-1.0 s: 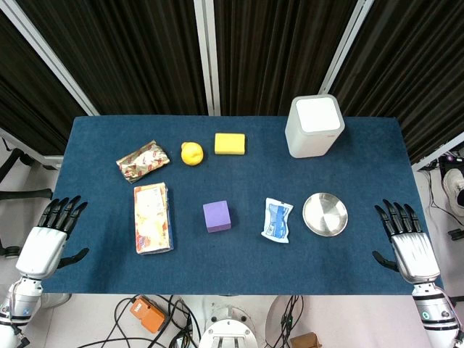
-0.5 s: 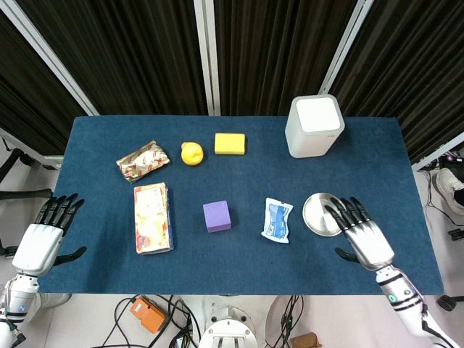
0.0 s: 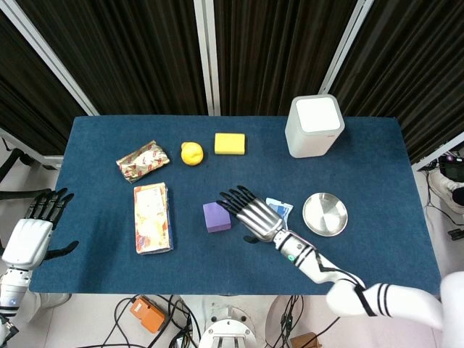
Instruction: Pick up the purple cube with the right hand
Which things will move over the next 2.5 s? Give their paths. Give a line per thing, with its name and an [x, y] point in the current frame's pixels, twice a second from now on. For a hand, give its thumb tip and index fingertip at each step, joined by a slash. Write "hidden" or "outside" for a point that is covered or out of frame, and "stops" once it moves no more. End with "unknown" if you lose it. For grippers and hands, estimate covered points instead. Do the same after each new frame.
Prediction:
purple cube: [217, 216] [217, 216] [230, 205] [260, 179] [270, 181] [270, 181]
right robot hand: [244, 238]/[217, 202] [220, 235]/[192, 204] [229, 219]/[217, 194] [255, 192]/[249, 162] [264, 196]/[256, 158] [267, 204]/[255, 162]

